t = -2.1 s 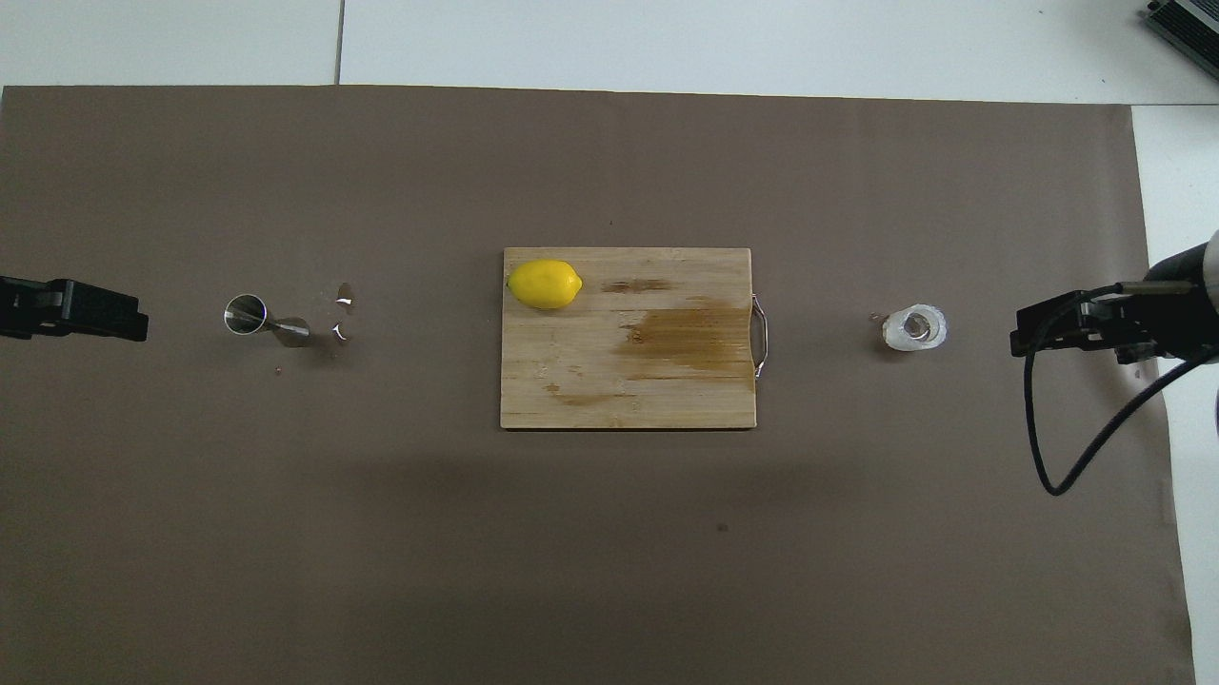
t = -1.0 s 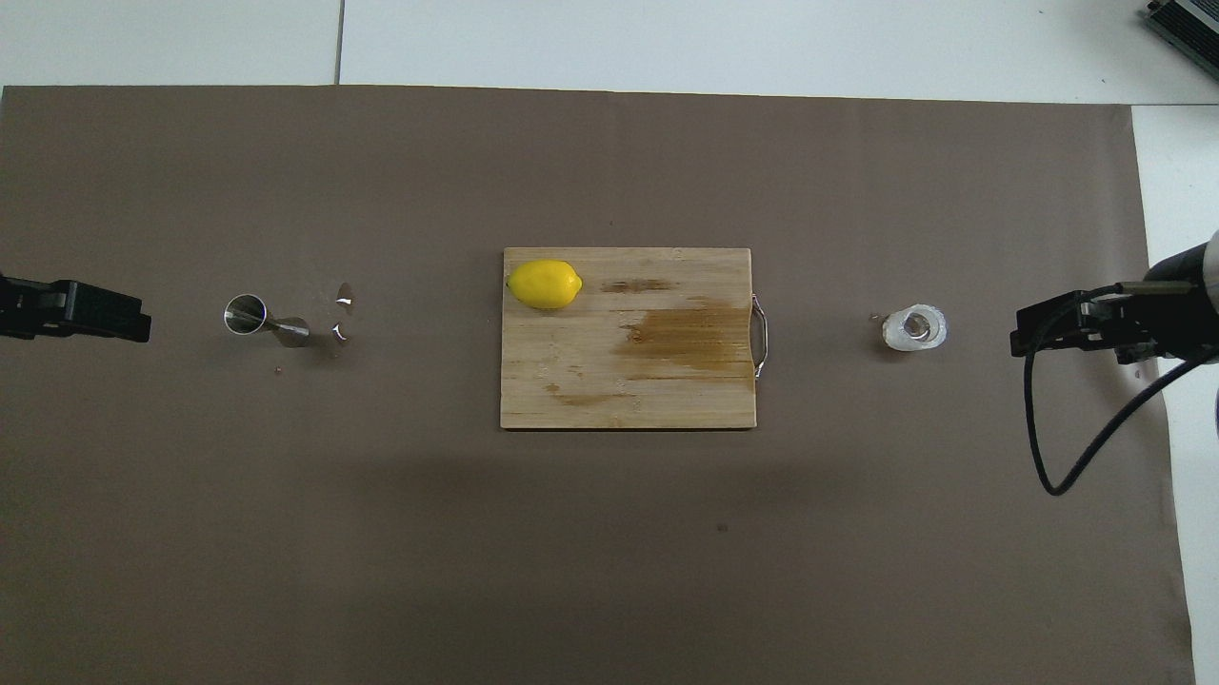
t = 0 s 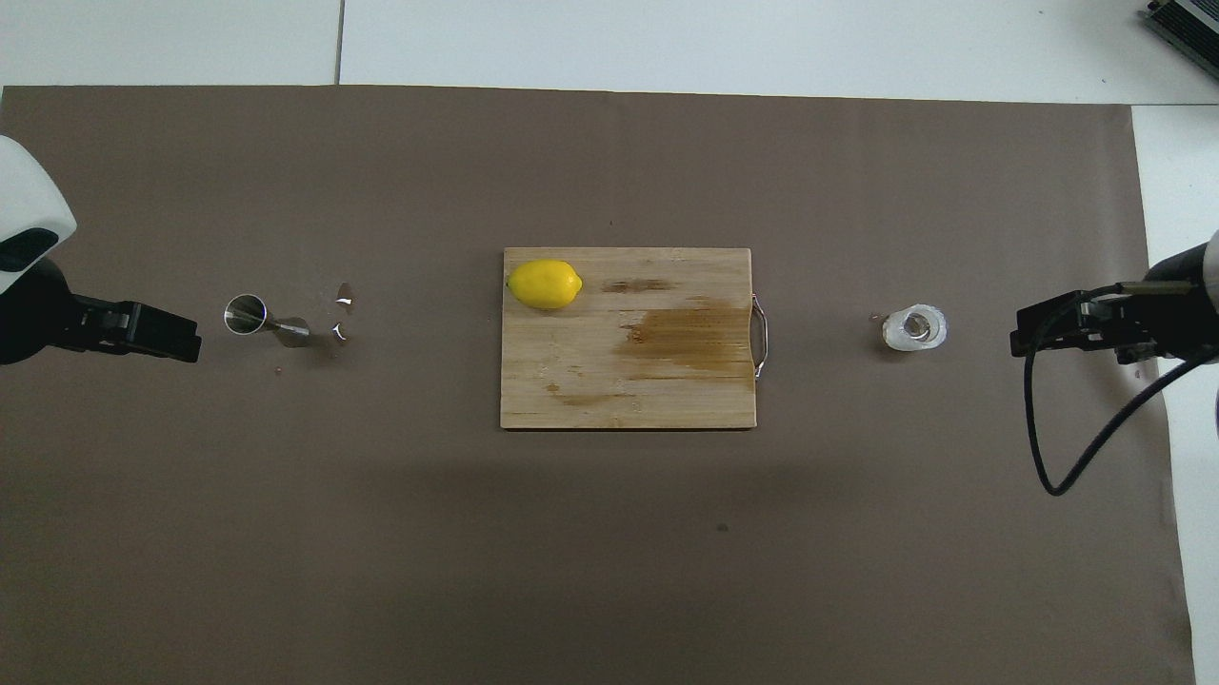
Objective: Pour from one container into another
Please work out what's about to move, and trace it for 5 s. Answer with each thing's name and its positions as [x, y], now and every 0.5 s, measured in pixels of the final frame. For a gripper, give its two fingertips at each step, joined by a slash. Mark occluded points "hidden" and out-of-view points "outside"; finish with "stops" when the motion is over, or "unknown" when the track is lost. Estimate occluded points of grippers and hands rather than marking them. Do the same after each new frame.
robot's left gripper: [188, 347]/[82, 337] [218, 369]/[128, 371] [258, 373]/[186, 407] [311, 377]/[257, 442] [298, 373]/[252, 452] [288, 324]/[250, 407] [268, 303]/[230, 383] [264, 275]/[228, 353] [271, 268]/[234, 344] [277, 268]/[238, 339] [255, 267]/[217, 337]

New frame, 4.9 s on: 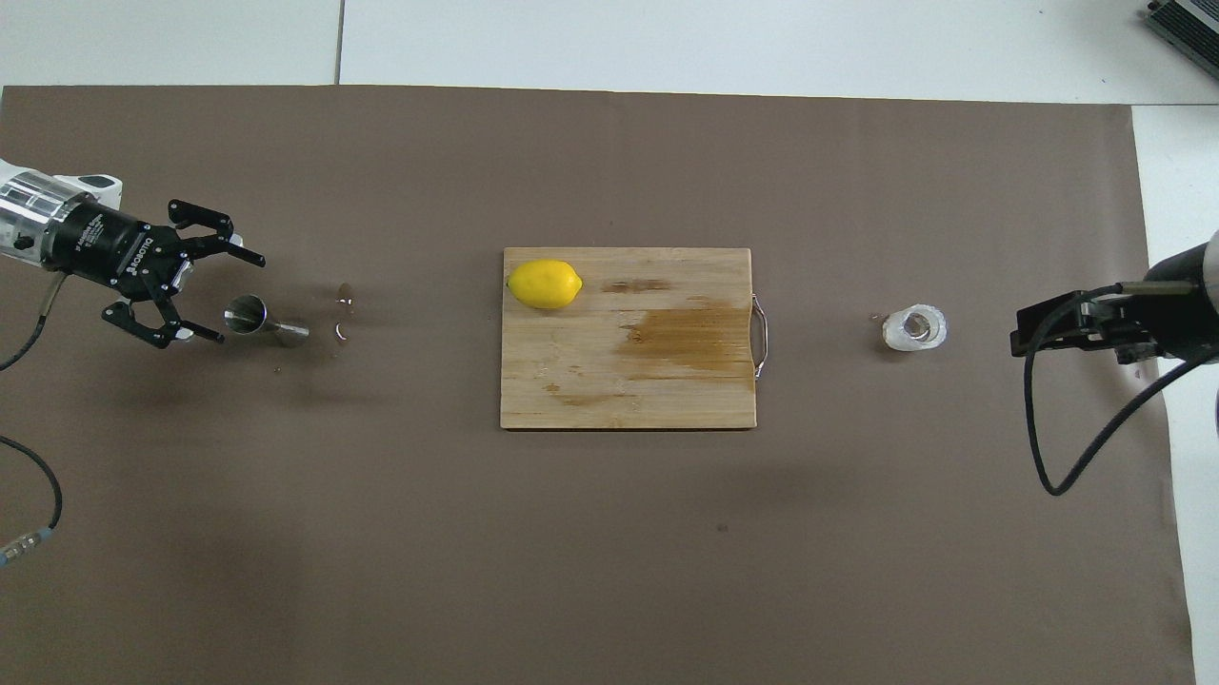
robot's left gripper: [260, 265]/[222, 335] [260, 274]/[221, 342] [275, 286]/[234, 350] [261, 286]/[221, 351] [260, 284]/[220, 349] [261, 281]/[222, 346] [267, 285]/[228, 349] [276, 291]/[236, 353] [258, 288]/[219, 352] stops

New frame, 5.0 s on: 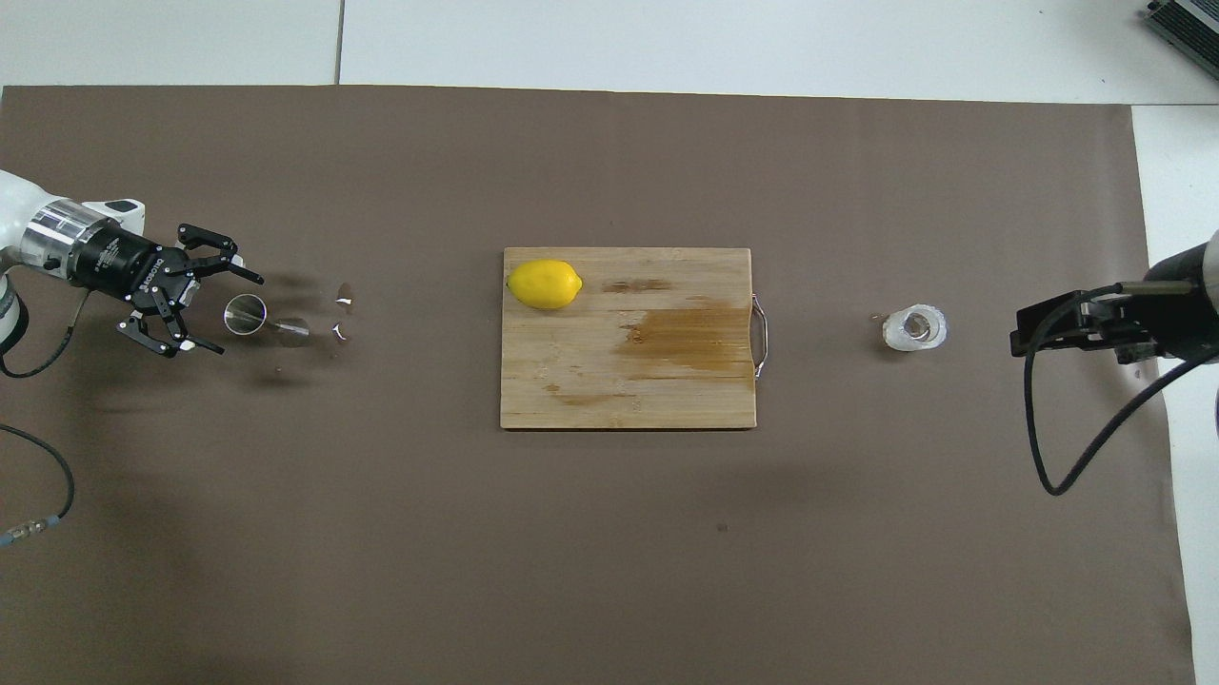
steel jigger: [265, 322] [265, 322] [265, 322] [265, 322] [265, 322] [265, 321] [272, 318] [290, 310] [351, 304] [440, 301] [537, 299]
robot's left gripper: [257, 283]/[220, 347] [257, 284]/[222, 346] [258, 286]/[225, 344] [259, 291]/[230, 342] [258, 300]/[238, 335] [258, 300]/[238, 335] [262, 295]/[243, 330] [282, 287]/[261, 324] [343, 282]/[321, 321] [437, 276]/[418, 317] [542, 266]/[526, 309]

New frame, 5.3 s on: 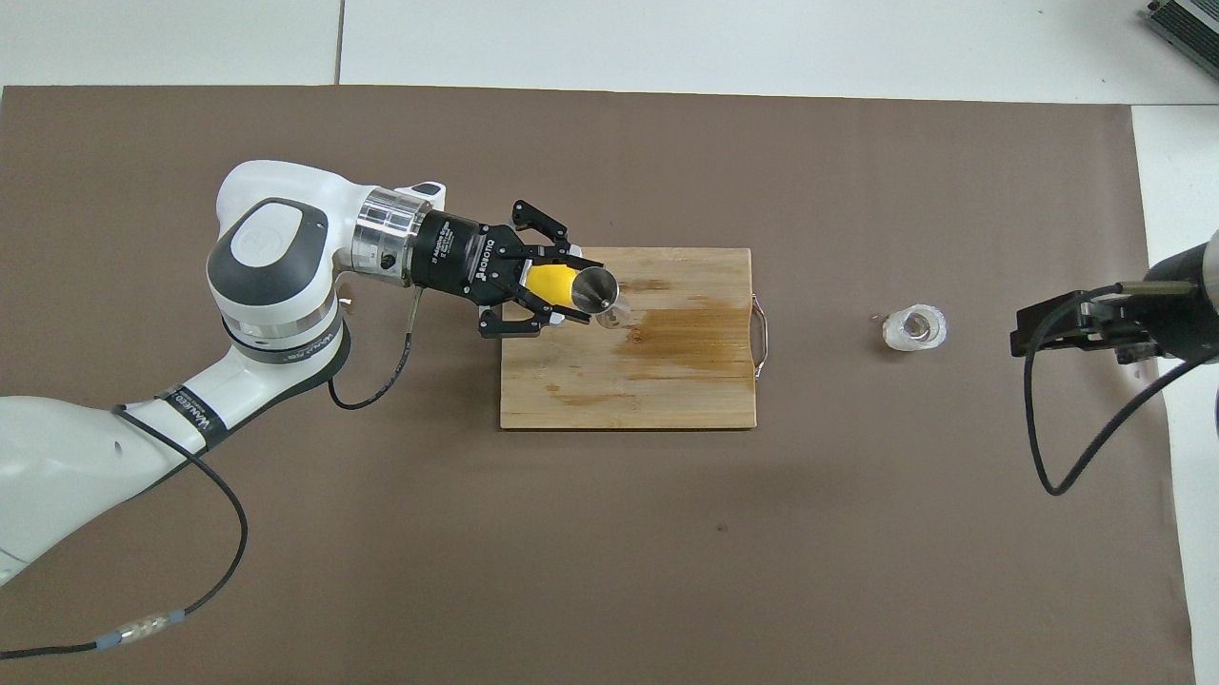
steel jigger: [602, 297] [629, 303] [650, 328] [666, 347] [672, 352] stops
robot's left gripper: [598, 269]/[586, 312] [624, 273]/[621, 313] [647, 307]/[646, 347] [663, 325]/[664, 364] [669, 328]/[672, 366] [670, 331]/[673, 370] [675, 338]/[677, 378] [672, 331]/[673, 385] [667, 314]/[669, 387] [688, 319]/[683, 399] [662, 337]/[638, 423]
robot's right gripper: [1118, 351]/[1019, 344] [1118, 351]/[1019, 344] [1118, 351]/[1019, 344] [1118, 351]/[1019, 344] [1118, 351]/[1019, 344] [1118, 351]/[1019, 344] [1118, 351]/[1019, 344] [1118, 351]/[1019, 344] [1118, 352]/[1019, 345] [1129, 343]/[1034, 354] [1128, 306]/[1074, 370]

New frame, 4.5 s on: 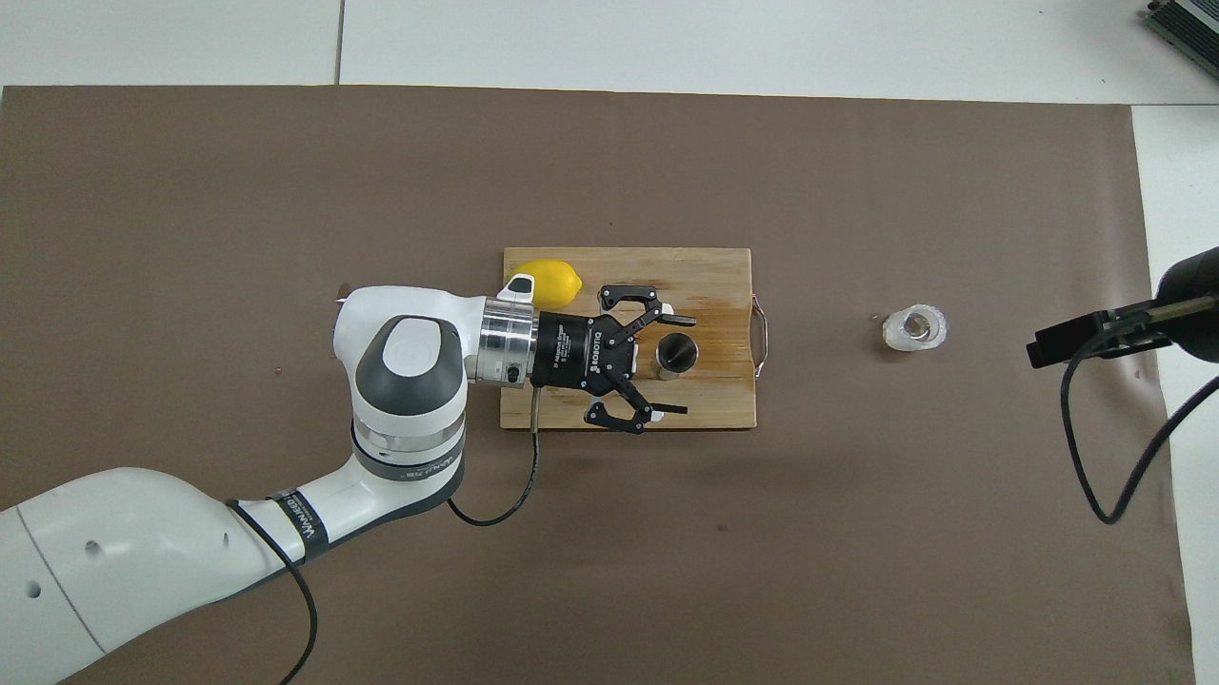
small clear glass: [914, 329] [914, 329] [914, 329] [914, 329] [914, 329] [914, 329] [914, 329] [880, 315] [813, 314] [758, 331] [730, 336]
robot's left gripper: [690, 321]/[683, 401] [658, 339]/[632, 424] [602, 356]/[562, 428] [570, 357]/[509, 406] [536, 355]/[459, 385] [499, 353]/[414, 378] [463, 332]/[367, 353] [382, 313]/[275, 328] [278, 298]/[167, 304] [217, 306]/[105, 311] [193, 309]/[84, 312]
robot's right gripper: [1130, 340]/[1037, 355] [1127, 304]/[1077, 370] [1071, 305]/[1072, 385] [1008, 288]/[1014, 360] [928, 292]/[935, 357] [917, 301]/[926, 365] [908, 313]/[913, 347] [882, 296]/[886, 331] [806, 296]/[810, 334] [763, 316]/[767, 354] [745, 318]/[748, 357]

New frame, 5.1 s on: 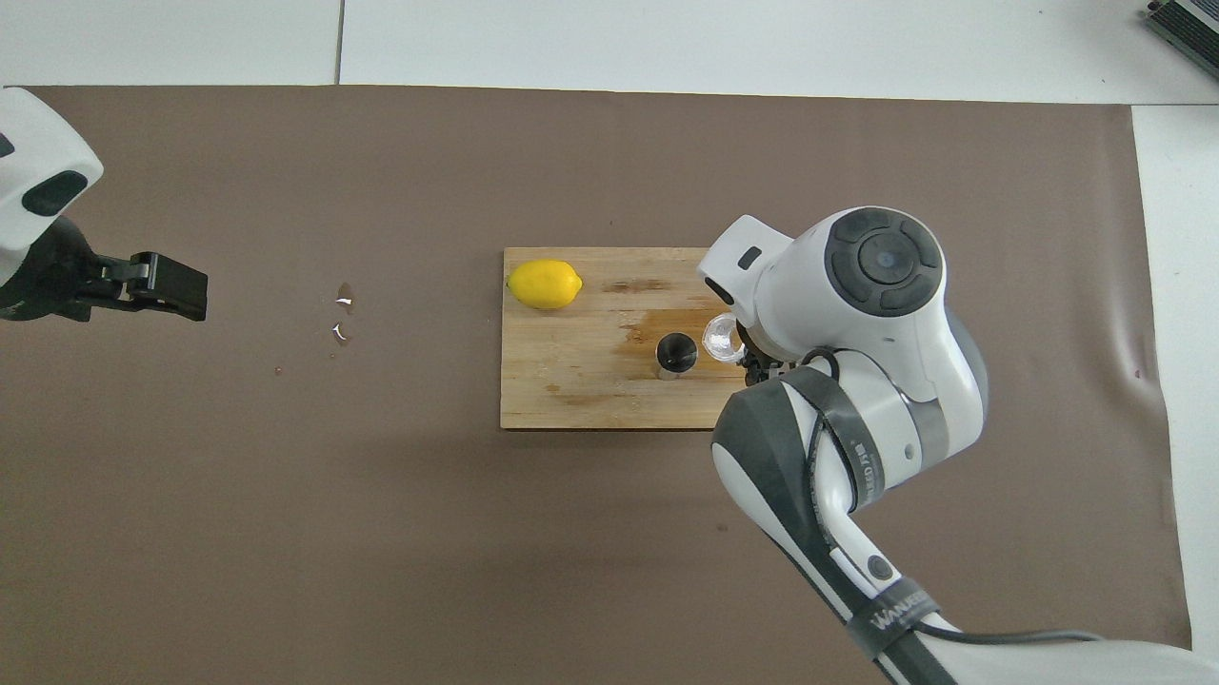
robot's left gripper: [195, 307]/[86, 308] [184, 296]/[74, 292] [185, 317]/[78, 314] [185, 366]/[78, 364] [169, 409]/[62, 409] [138, 349]/[28, 354] [133, 330]/[23, 335] [132, 324]/[22, 329] [124, 314]/[12, 320] [119, 309]/[8, 315] [114, 301]/[3, 308]
robot's right gripper: [742, 317]/[746, 356] [733, 315]/[738, 354] [728, 313]/[735, 353] [722, 315]/[730, 355] [724, 313]/[733, 353] [724, 313]/[733, 353] [715, 318]/[725, 358] [716, 319]/[725, 359] [724, 316]/[733, 356] [722, 319]/[729, 359] [733, 309]/[736, 351]

